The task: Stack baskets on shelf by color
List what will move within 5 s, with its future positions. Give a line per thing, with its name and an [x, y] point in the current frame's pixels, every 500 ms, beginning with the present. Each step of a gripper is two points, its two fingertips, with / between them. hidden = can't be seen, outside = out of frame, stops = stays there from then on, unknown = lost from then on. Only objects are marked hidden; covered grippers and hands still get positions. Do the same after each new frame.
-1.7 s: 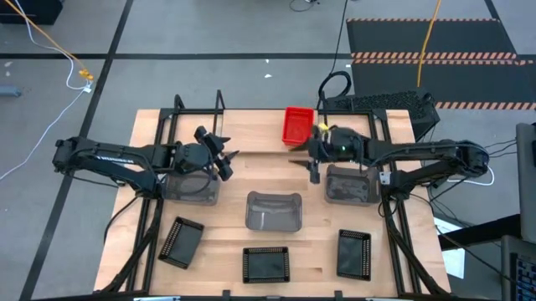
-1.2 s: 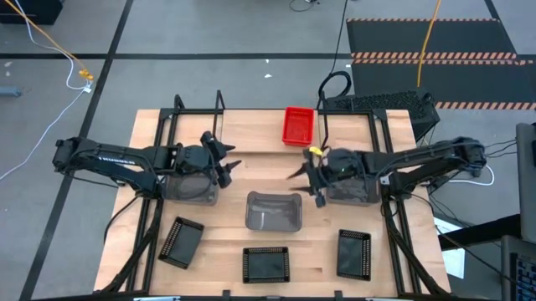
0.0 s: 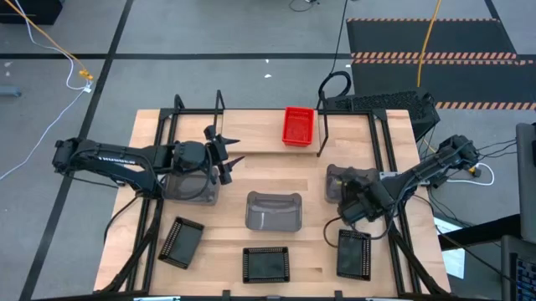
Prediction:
translucent gray basket: [353, 185] [353, 185] [353, 188] [329, 188] [317, 187] [318, 185] [317, 188] [314, 195] [311, 203] [283, 194] [257, 121]
translucent gray basket: [274, 212] [274, 212] [274, 212] [263, 211] [258, 211] [258, 211] [258, 211] [257, 211] [257, 211] [245, 215] [245, 215]
robot's left gripper: [240, 141]/[244, 155] [239, 138]/[244, 152] [239, 138]/[244, 152] [239, 138]/[244, 152] [239, 138]/[244, 152] [238, 138]/[244, 152] [237, 140]/[242, 154] [237, 140]/[242, 154] [237, 139]/[243, 153] [216, 125]/[225, 137] [203, 122]/[213, 133]
robot's right gripper: [355, 192]/[351, 185] [382, 206]/[377, 199] [383, 204]/[379, 198] [336, 212]/[335, 211] [329, 208]/[329, 205] [343, 197]/[337, 188] [346, 180]/[340, 175] [344, 183]/[344, 183] [342, 210]/[342, 210] [306, 219]/[306, 219] [264, 146]/[264, 146]

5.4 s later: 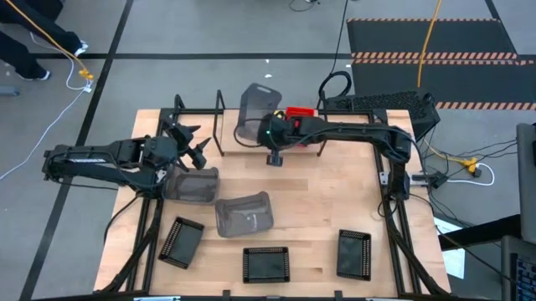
translucent gray basket: [259, 114] [265, 117] [271, 120] [274, 121] stops
translucent gray basket: [245, 215] [245, 215] [245, 215] [245, 215] [245, 215] [245, 215] [245, 215] [245, 215] [247, 213] [252, 207] [271, 103]
red basket: [298, 126] [301, 126] [303, 126] [306, 126] stops
robot's right gripper: [266, 140]/[266, 140] [277, 147]/[277, 147] [277, 146]/[277, 145] [282, 147]/[282, 146] [284, 144]/[284, 142] [284, 146]/[285, 138] [278, 194]/[272, 188] [272, 198]/[267, 195] [270, 196]/[266, 194] [279, 207]/[279, 207] [279, 136]/[279, 136]

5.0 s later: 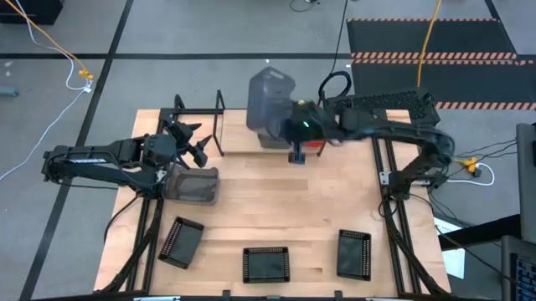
translucent gray basket: [271, 103] [273, 107] [276, 111] [281, 114] [278, 117] stops
translucent gray basket: [191, 186] [191, 186] [191, 186] [191, 186] [191, 186] [191, 186] [191, 186] [191, 186] [191, 186] [198, 184] [215, 178]
robot's left gripper: [202, 124]/[212, 135] [201, 123]/[210, 134] [200, 124]/[210, 134] [200, 124]/[210, 134] [200, 124]/[210, 134] [199, 125]/[209, 136] [199, 126]/[208, 136] [182, 128]/[193, 136] stops
robot's right gripper: [279, 136]/[279, 136] [287, 135]/[287, 135] [288, 136]/[288, 136] [288, 136]/[288, 135] [285, 137]/[285, 131] [289, 139]/[289, 133] [283, 125]/[283, 121] [226, 173]/[224, 166] [220, 188]/[213, 179] [225, 184]/[220, 178] [237, 192]/[234, 189]

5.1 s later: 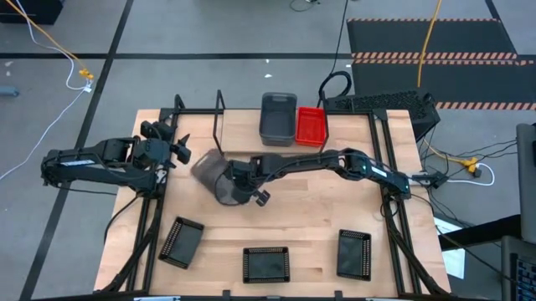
translucent gray basket: [219, 177] [235, 183] [266, 116] [280, 97] [280, 108] [279, 115] [279, 119] [276, 120] [271, 121] [273, 120] [276, 119]
robot's right gripper: [239, 193]/[237, 192] [254, 201]/[254, 201] [271, 129]/[271, 129] [282, 121]/[282, 121] [279, 131]/[279, 131] [279, 138]/[279, 136] [278, 145]/[277, 139] [277, 143]/[277, 142] [275, 141]/[275, 141] stops

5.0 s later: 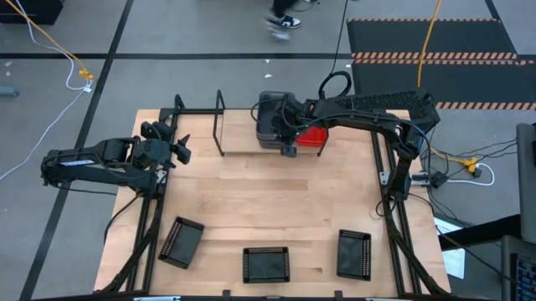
black perforated basket: [266, 265] [266, 265] [266, 265] [266, 265] [266, 265] [266, 265] [260, 248] [249, 220] [239, 192] [232, 122] [234, 120]
robot's left gripper: [179, 127]/[190, 135] [179, 127]/[190, 135] [178, 127]/[190, 135] [179, 130]/[191, 137] [201, 159]/[209, 164] [228, 176]/[233, 186] [229, 174]/[234, 186] [227, 172]/[233, 183] [213, 152]/[220, 164] [193, 131]/[203, 143] [191, 128]/[202, 139]
robot's right gripper: [275, 139]/[276, 138] [276, 140]/[276, 136] [272, 146]/[272, 138] [273, 197]/[268, 190] [284, 235]/[276, 232] [288, 263]/[280, 261] [289, 257]/[281, 255] [283, 257]/[283, 257] [255, 209]/[255, 209] [237, 126]/[237, 126] [237, 141]/[237, 141]

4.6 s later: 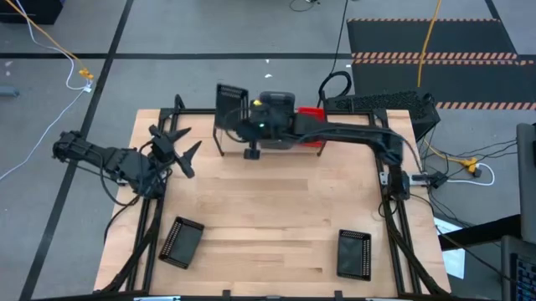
black perforated basket: [231, 108] [234, 123] [237, 130] [238, 131] [239, 130] [239, 133] [238, 135] [238, 135] [237, 135] stops
robot's right gripper: [237, 129]/[237, 129] [238, 141]/[238, 141] [243, 147]/[243, 147] [243, 147]/[243, 147] [242, 146]/[242, 144] [240, 161]/[239, 155] [239, 152]/[239, 147] [234, 146]/[234, 141] [237, 172]/[236, 167] [235, 158]/[235, 155] [233, 145]/[233, 143]

